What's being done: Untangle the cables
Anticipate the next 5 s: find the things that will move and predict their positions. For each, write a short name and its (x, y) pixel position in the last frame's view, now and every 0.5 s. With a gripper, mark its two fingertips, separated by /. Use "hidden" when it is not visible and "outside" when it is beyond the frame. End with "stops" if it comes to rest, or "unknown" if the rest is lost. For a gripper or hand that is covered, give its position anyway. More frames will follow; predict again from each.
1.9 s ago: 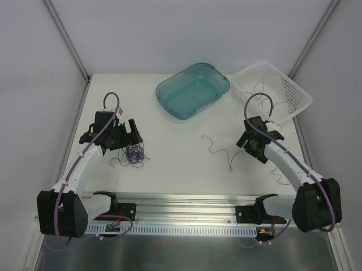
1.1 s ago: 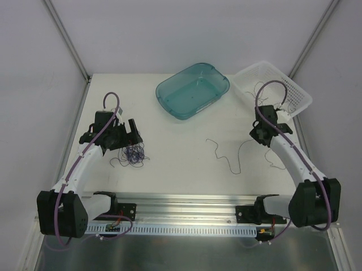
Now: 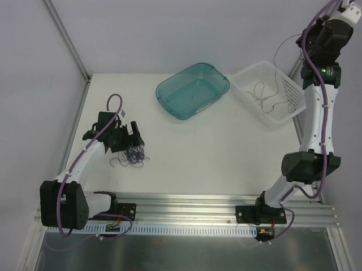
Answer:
thin dark cable: (279, 75) (269, 92) (267, 102) stops
long thin dark cable: (133, 154) (133, 154) (133, 154) (134, 153) (148, 152) (169, 152) (168, 153) (166, 149) (177, 146) (192, 143) (207, 140)
thin dark cable: (132, 155) (132, 155) (132, 155) (133, 155) (146, 155) (164, 154) (164, 155) (154, 147) (147, 148) (144, 150) (141, 153)
tangled purple cables: (132, 156) (132, 156) (132, 156) (132, 156) (145, 156) (163, 155) (163, 155) (153, 147) (147, 148) (144, 150) (141, 153)
robot's left gripper: (127, 148)/(144, 143) (127, 149)/(144, 144) (127, 149)/(144, 144) (125, 151)/(141, 145) (155, 159)/(155, 159) (169, 158)/(170, 158) (171, 158)/(171, 158) (159, 149)/(160, 149) (146, 148)/(146, 148) (139, 154)/(140, 153) (133, 155)/(134, 155)
robot's right gripper: (307, 30)/(307, 30) (271, 84)/(272, 84) (266, 86)/(281, 96) (237, 119)/(257, 123) (205, 153)/(223, 151) (183, 167)/(194, 163) (171, 165)/(175, 163) (186, 164)/(186, 164) (227, 137)/(227, 137) (267, 119)/(267, 119) (296, 117)/(296, 117)

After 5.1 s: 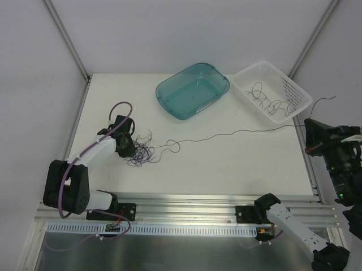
long thin dark cable: (209, 140) (190, 145) (177, 147) (177, 149) (175, 151) (177, 150) (191, 146) (198, 144) (195, 144) (199, 144) (208, 143)
thin dark cable: (140, 153) (142, 152) (147, 153) (152, 157) (153, 159) (153, 159) (149, 158) (142, 157) (129, 153) (117, 149) (111, 147)
tangled purple cables: (140, 153) (142, 152) (147, 153) (151, 157) (153, 160) (152, 160) (149, 159) (142, 157) (129, 153) (117, 149) (111, 148)
robot's left gripper: (132, 155)/(133, 155) (132, 154)/(133, 154) (142, 156)/(143, 156) (145, 160)/(146, 160) (147, 166)/(147, 166) (146, 165)/(146, 164) (142, 162)/(142, 162) (134, 161)/(135, 160) (118, 155)/(118, 154) (112, 152)/(112, 152) (105, 151)/(105, 150)
robot's right gripper: (308, 118)/(308, 118) (260, 139)/(264, 139) (215, 152)/(229, 148) (174, 140)/(188, 139) (162, 136)/(174, 136) (178, 140)/(178, 140) (230, 119)/(230, 119) (251, 110)/(251, 110) (263, 113)/(263, 113) (268, 117)/(268, 117) (307, 115)/(307, 115)

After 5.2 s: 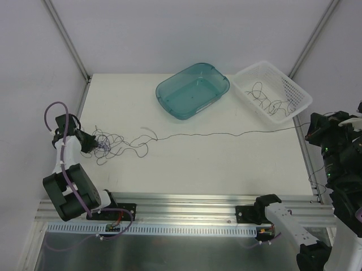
long thin dark cable: (212, 142) (196, 144) (179, 147) (165, 148) (165, 149) (165, 149) (170, 148) (202, 139) (234, 130) (233, 141) (240, 161)
thin dark cable: (107, 146) (113, 147) (119, 149) (123, 150) (124, 150) (125, 151) (125, 151) (124, 151) (122, 151) (119, 151) (119, 151)
tangled purple cables: (107, 147) (113, 148) (118, 149) (122, 150) stops
robot's left gripper: (96, 145)/(97, 145) (93, 145)/(93, 144) (115, 147)/(115, 147) (119, 149)/(120, 148) (121, 149)/(122, 148) (123, 149)/(124, 149) (124, 150)/(124, 150) (121, 151)/(121, 151) (118, 153)/(118, 153) (116, 153)/(117, 152) (121, 150)/(137, 143)
robot's right gripper: (316, 113)/(316, 113) (301, 108)/(301, 108) (237, 148)/(249, 149) (193, 140)/(208, 137) (166, 141)/(178, 133) (163, 141)/(166, 127) (165, 141)/(165, 138) (187, 138)/(187, 138) (240, 106)/(240, 106) (243, 105)/(243, 105) (222, 142)/(233, 139)

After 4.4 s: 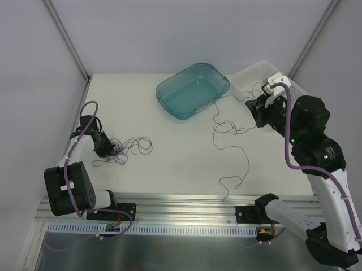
long thin dark cable: (232, 138) (239, 159) (244, 168) (245, 169) (247, 168) (249, 161) (259, 129) (271, 104) (268, 102) stops
robot's left gripper: (115, 154)/(116, 153) (121, 150)/(135, 144) (124, 149)/(140, 143) (125, 149)/(141, 144) (126, 150)/(142, 144) stops
robot's right gripper: (247, 102)/(247, 102) (224, 139)/(230, 138) (225, 154)/(243, 151) (227, 158)/(246, 154) (232, 155)/(243, 155) (239, 148)/(239, 148) (267, 79)/(267, 79) (290, 49)/(290, 49) (263, 84)/(279, 85) (259, 92)/(275, 92) (258, 109)/(266, 108)

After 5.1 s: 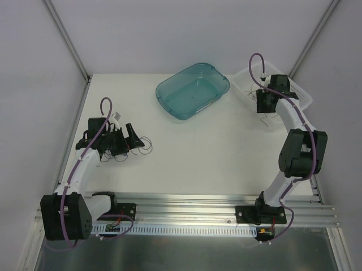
thin dark cable: (119, 151) (119, 151) (119, 151) (119, 151) (119, 151) (131, 152) (161, 163) (164, 162) (166, 160) (169, 158) (183, 148)
tangled purple cables: (124, 150) (124, 150) (124, 150) (124, 150) (124, 150) (134, 151) (161, 162) (162, 160) (162, 158) (162, 157) (166, 153)
robot's left gripper: (129, 150)/(144, 144) (129, 150)/(144, 144) (130, 150)/(144, 144) (129, 150)/(144, 144) (120, 152)/(136, 143) (146, 155)/(153, 153) (181, 166)/(195, 167) (155, 155)/(173, 153) (144, 160)/(160, 158) (145, 163)/(161, 161) (149, 163)/(162, 160)
robot's right gripper: (259, 111)/(266, 110) (264, 110)/(264, 110) (269, 92)/(269, 92) (267, 88)/(281, 89) (258, 103)/(277, 106) (224, 140)/(239, 138) (221, 145)/(237, 143) (207, 155)/(221, 151) (181, 169)/(192, 161) (182, 163)/(185, 160) (195, 145)/(195, 145)

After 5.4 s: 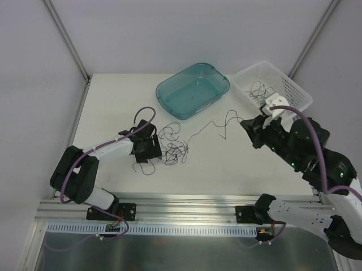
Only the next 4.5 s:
thin dark cable: (219, 126) (278, 109) (255, 96) (270, 77) (279, 85) (274, 94) stops
tangled purple cables: (167, 149) (168, 154) (168, 154) (168, 154) (168, 154) (168, 154) (168, 154) (168, 154) (170, 156) (171, 157)
robot's left gripper: (147, 161)/(160, 157) (144, 160)/(156, 155) (139, 151)/(157, 146) (121, 139)/(141, 136) (116, 144)/(137, 143) (120, 145)/(141, 145) (133, 153)/(152, 153) (145, 152)/(160, 156) (161, 161)/(165, 163) (165, 167)/(166, 168)
robot's right gripper: (242, 121)/(242, 121) (284, 106)/(284, 106) (276, 90)/(276, 90) (289, 63)/(289, 63) (288, 69)/(289, 70) (265, 88)/(280, 94) (208, 136)/(222, 134) (194, 159)/(206, 152) (193, 160)/(205, 152) (190, 161)/(203, 153)

